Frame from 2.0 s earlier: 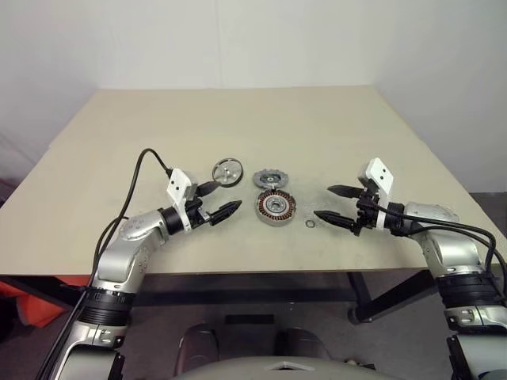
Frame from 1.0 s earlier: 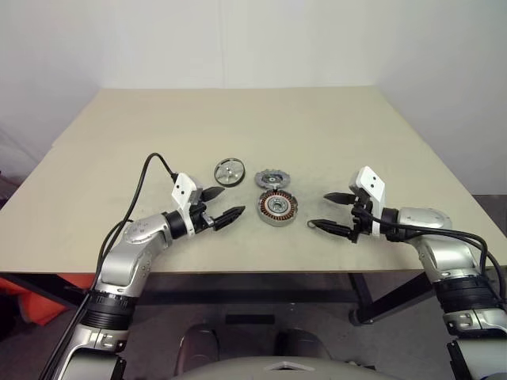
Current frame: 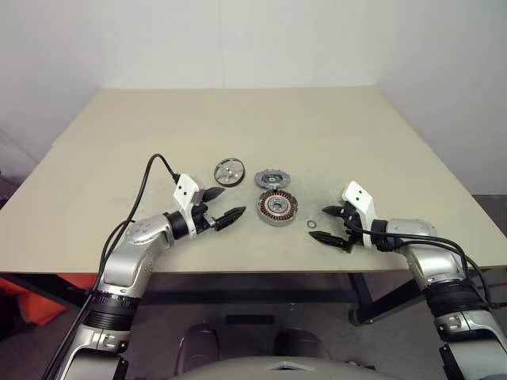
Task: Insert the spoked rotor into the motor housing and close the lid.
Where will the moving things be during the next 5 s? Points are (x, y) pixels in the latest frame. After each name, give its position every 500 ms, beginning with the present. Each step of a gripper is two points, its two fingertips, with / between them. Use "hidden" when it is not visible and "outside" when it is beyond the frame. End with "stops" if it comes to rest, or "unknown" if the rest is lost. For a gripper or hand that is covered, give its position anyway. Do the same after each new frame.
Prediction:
small metal ring: (311, 224) (312, 218) (309, 217) (306, 216) (304, 215) (302, 216) (303, 197) (281, 200) (277, 203) stops
right gripper: (321, 210)/(308, 233) (317, 217)/(313, 222) (314, 215)/(309, 222) (310, 213)/(306, 221) (308, 210)/(302, 222) (302, 212)/(298, 218) (304, 192)/(300, 199) (281, 195)/(278, 202) (278, 197)/(274, 204) (278, 193)/(271, 209) (278, 190)/(269, 209)

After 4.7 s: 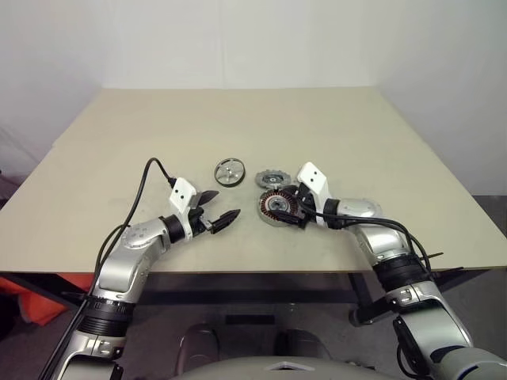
left gripper: (219, 192)/(241, 210) (219, 192)/(241, 210) (219, 192)/(241, 210) (218, 192)/(240, 210) (218, 192)/(240, 210) (216, 192)/(238, 209) (214, 192)/(236, 209) (208, 181)/(230, 191) (204, 168)/(221, 166) (219, 171)/(226, 164) (231, 173)/(238, 165)
right gripper: (280, 188)/(269, 211) (277, 191)/(269, 207) (275, 193)/(270, 204) (274, 195)/(270, 202) (274, 197)/(271, 201) (276, 199)/(273, 203) (276, 200)/(272, 204) (275, 192)/(272, 196) (279, 177)/(277, 180) (284, 168)/(281, 170) (286, 169)/(283, 171)

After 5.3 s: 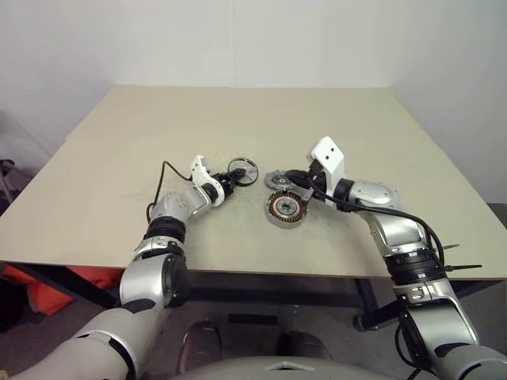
spoked rotor: (242, 172) (238, 169) (238, 169) (241, 170) (239, 169) (258, 180) (276, 192) (291, 196) (292, 201) stops
left gripper: (240, 176)/(246, 170) (238, 175)/(242, 170) (234, 173)/(237, 168) (236, 173)/(239, 168) (233, 170)/(235, 165) (249, 182)/(252, 177) (265, 194)/(267, 188) (280, 196)/(282, 191) (282, 201)/(284, 196) (283, 200)/(285, 192) (269, 199)/(272, 190)
right gripper: (286, 172)/(284, 174) (286, 171)/(284, 174) (286, 171)/(284, 174) (288, 170)/(285, 173) (294, 168)/(292, 170) (313, 179)/(311, 182) (330, 195)/(328, 198) (326, 213)/(324, 216) (327, 212)/(325, 215) (326, 207)/(324, 211) (319, 205)/(317, 208)

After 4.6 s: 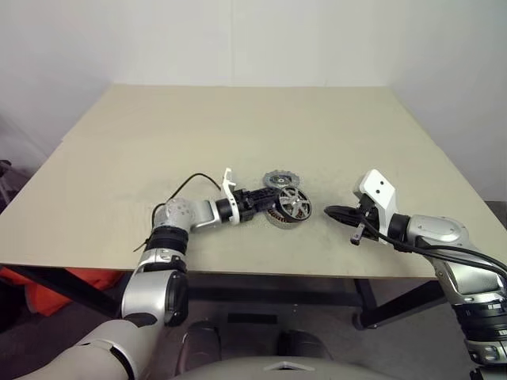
left gripper: (279, 202)/(281, 190) (267, 199)/(269, 189) (255, 196)/(257, 189) (242, 192)/(246, 188) (242, 193)/(245, 189) (241, 194)/(244, 189) stops
right gripper: (326, 207)/(324, 211) (317, 204)/(315, 208) (308, 201)/(305, 205) (298, 199)/(295, 203) (296, 198)/(293, 201) (293, 196)/(290, 199) (288, 190)/(286, 193) (289, 190)/(285, 196) (292, 191)/(285, 202) (293, 191)/(281, 206) (291, 193)/(281, 205)

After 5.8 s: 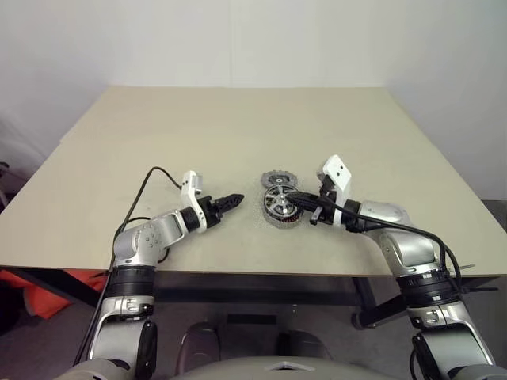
spoked rotor: (281, 202) (281, 207) (281, 207) (279, 207) (279, 207) (279, 207) (279, 206) (279, 206) (280, 203) (280, 200) (279, 189)
motor housing with copper coils: (283, 209) (282, 209) (281, 209) (279, 209) (279, 209) (279, 209) (279, 208) (279, 208) (279, 206) (279, 202) (277, 192)
gray motor lid: (279, 180) (278, 180) (277, 180) (275, 180) (275, 180) (275, 180) (275, 180) (275, 180) (283, 176) (294, 170) (297, 170)
left gripper: (241, 198)/(244, 196) (240, 198)/(244, 196) (239, 198)/(243, 197) (235, 196)/(245, 198) (238, 198)/(249, 204) (239, 190)/(251, 198) stops
right gripper: (288, 193)/(284, 197) (288, 195)/(285, 199) (288, 197)/(284, 201) (286, 195)/(283, 198) (285, 193)/(282, 197) (292, 188)/(288, 193) (313, 191)/(313, 204) (299, 196)/(306, 214) (293, 195)/(299, 214) (290, 192)/(295, 213) (287, 183)/(288, 205)

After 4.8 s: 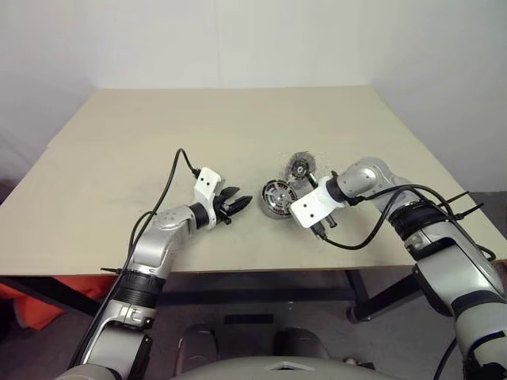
spoked rotor: (280, 197) (276, 183) (269, 189) (260, 189) (258, 190) (256, 191) (255, 192) (254, 192) (253, 192) stops
motor housing with copper coils: (279, 199) (274, 186) (268, 193) (259, 192) (257, 193) (256, 194) (255, 195) (254, 195) (253, 195) stops
gray motor lid: (300, 167) (295, 175) (294, 185) (290, 190) (294, 193) (294, 194) (291, 193) (291, 193) (288, 186) (285, 179) (283, 173)
left gripper: (240, 188)/(253, 196) (239, 189)/(252, 197) (234, 192)/(247, 199) (227, 192)/(239, 199) (228, 190)/(240, 198) (232, 189)/(244, 197) (239, 189)/(251, 197) (249, 191)/(261, 200) (248, 193)/(260, 203) (248, 196)/(260, 206) (248, 198)/(260, 208)
right gripper: (288, 190)/(293, 212) (285, 177)/(282, 199) (279, 181)/(271, 205) (265, 178)/(255, 202) (262, 172)/(248, 191) (269, 176)/(260, 189) (283, 188)/(286, 198) (285, 195)/(297, 212) (283, 181)/(292, 196) (281, 168)/(286, 179) (279, 158)/(282, 166)

